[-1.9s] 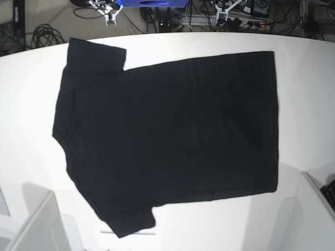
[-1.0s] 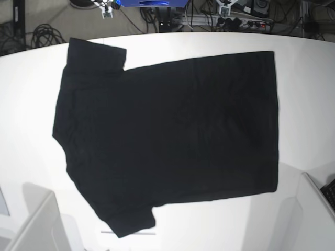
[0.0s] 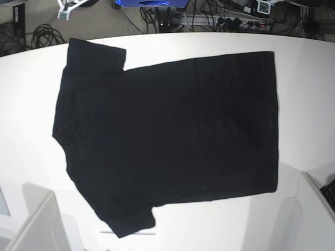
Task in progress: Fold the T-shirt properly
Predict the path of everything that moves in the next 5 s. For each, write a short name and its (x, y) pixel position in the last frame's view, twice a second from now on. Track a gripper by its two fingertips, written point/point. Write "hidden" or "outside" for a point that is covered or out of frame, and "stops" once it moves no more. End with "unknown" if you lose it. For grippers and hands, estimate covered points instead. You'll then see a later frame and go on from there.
black T-shirt: (162, 132) (162, 132) (162, 132) (162, 132) (162, 132) (162, 132) (163, 133) (163, 133) (165, 130) (170, 125) (175, 120)
robot's left gripper: (259, 16)/(258, 16) (265, 30)/(265, 30) (267, 45)/(267, 45) (283, 54)/(268, 55) (277, 57)/(262, 57) (282, 53)/(269, 55) (281, 60)/(270, 63) (278, 59)/(267, 63) (269, 64)/(260, 68) (260, 64)/(260, 64) (289, 56)/(289, 56)
robot's right gripper: (74, 4)/(74, 4) (50, 26)/(50, 26) (41, 62)/(41, 62) (63, 86)/(55, 77) (58, 79)/(51, 70) (68, 76)/(60, 70) (78, 76)/(70, 70) (76, 70)/(75, 70) (76, 69)/(76, 69) (76, 67)/(76, 66) (82, 58)/(82, 57)

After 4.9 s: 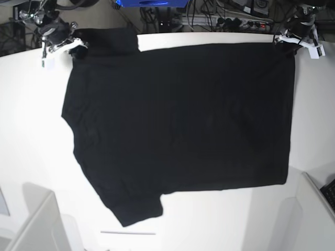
black T-shirt: (174, 120) (177, 121) (179, 124) (180, 137) (182, 140) (183, 142) (184, 144) stops
robot's left gripper: (288, 57)/(287, 57) (283, 60)/(282, 60) (282, 83)/(281, 83) (289, 99)/(289, 100) (291, 98)/(290, 98) (292, 104)/(291, 104) (299, 108)/(299, 109) (298, 106)/(298, 107) (301, 111)/(301, 111) (302, 114)/(301, 114) (315, 112)/(300, 128)
robot's right gripper: (80, 60)/(80, 60) (81, 69)/(81, 69) (86, 94)/(85, 94) (88, 111)/(88, 111) (98, 130)/(98, 130) (99, 141)/(99, 141) (107, 140)/(106, 140) (107, 144)/(107, 144) (114, 149)/(114, 149) (116, 150)/(111, 147) (87, 148)/(80, 140)

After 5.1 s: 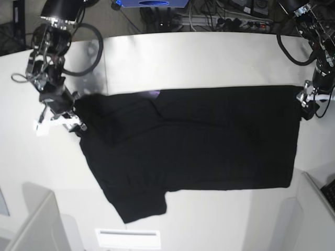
black T-shirt: (185, 145) (186, 145) (186, 145) (186, 145) (186, 145) (186, 143) (185, 132) (179, 116) (173, 105) (175, 101) (177, 99)
robot's left gripper: (320, 105)/(305, 120) (320, 73)/(306, 86) (318, 72)/(304, 86) (310, 82)/(298, 97) (303, 94)/(292, 109) (296, 96)/(296, 97) (300, 83)/(300, 84) (293, 72)/(292, 72) (290, 58)/(289, 58) (292, 54)/(291, 55) (297, 53)/(296, 54)
robot's right gripper: (82, 141)/(75, 132) (82, 104)/(76, 89) (87, 116)/(80, 102) (87, 113)/(82, 103) (86, 112)/(82, 102) (83, 107)/(82, 106) (78, 99)/(77, 99) (61, 75)/(60, 74) (55, 69)/(55, 68) (59, 65)/(58, 65) (63, 60)/(63, 59)

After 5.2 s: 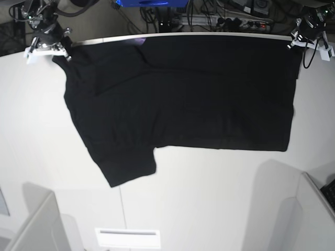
robot's left gripper: (297, 53)/(296, 54) (313, 50)/(296, 64) outside/(334, 87) outside outside outside/(328, 88) outside/(330, 88) (327, 107)/(316, 115) (310, 145)/(298, 152) (296, 149)/(285, 156) (289, 153)/(277, 158)
robot's right gripper: (63, 60)/(63, 59) (48, 59)/(43, 46) (59, 117)/(51, 105) (78, 161)/(68, 151) (101, 173)/(83, 165) (107, 168)/(90, 163) (107, 164)/(101, 162) (104, 162)/(104, 162) stops

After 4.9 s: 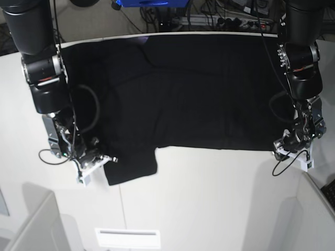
black T-shirt: (178, 98) (178, 98) (178, 98) (177, 97) (177, 93) (178, 88) (177, 83) (176, 78) (177, 73) (178, 71) (178, 69)
robot's left gripper: (289, 153)/(277, 159) (283, 153)/(282, 154) (284, 152)/(283, 153) (293, 151)/(292, 151) (303, 137)/(303, 137) (304, 122)/(303, 122) (299, 108)/(298, 108) (301, 100)/(300, 100) (299, 89)/(298, 89) (297, 75)/(296, 75) (306, 67)/(305, 67)
robot's right gripper: (105, 162)/(105, 162) (104, 162)/(104, 162) (97, 167)/(96, 167) (94, 168)/(94, 168) (88, 158)/(88, 158) (91, 151)/(90, 151) (90, 141)/(90, 141) (80, 128)/(80, 128) (77, 112)/(77, 111) (75, 98)/(75, 98) (73, 93)/(73, 93)

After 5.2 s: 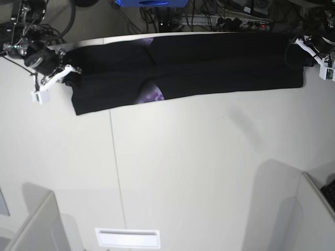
black T-shirt: (178, 68) (178, 68) (179, 69) (181, 69) (181, 74) (180, 83) (179, 91) (178, 95) stops
robot's left gripper: (305, 66)/(304, 66) (304, 65)/(304, 65) (329, 64)/(312, 64) (305, 64)/(305, 64) (291, 71)/(290, 71) (296, 98)/(296, 98) (315, 91)/(315, 91) (315, 83)/(292, 88) (299, 86)/(280, 90) (288, 89)/(275, 91) (288, 87)/(286, 87)
robot's right gripper: (76, 88)/(76, 88) (77, 82)/(77, 81) (78, 82)/(68, 79) (91, 89)/(91, 89) (94, 97)/(93, 97) (89, 111)/(89, 111) (94, 117)/(94, 117) (95, 113)/(94, 113) (98, 110)/(97, 110) stops

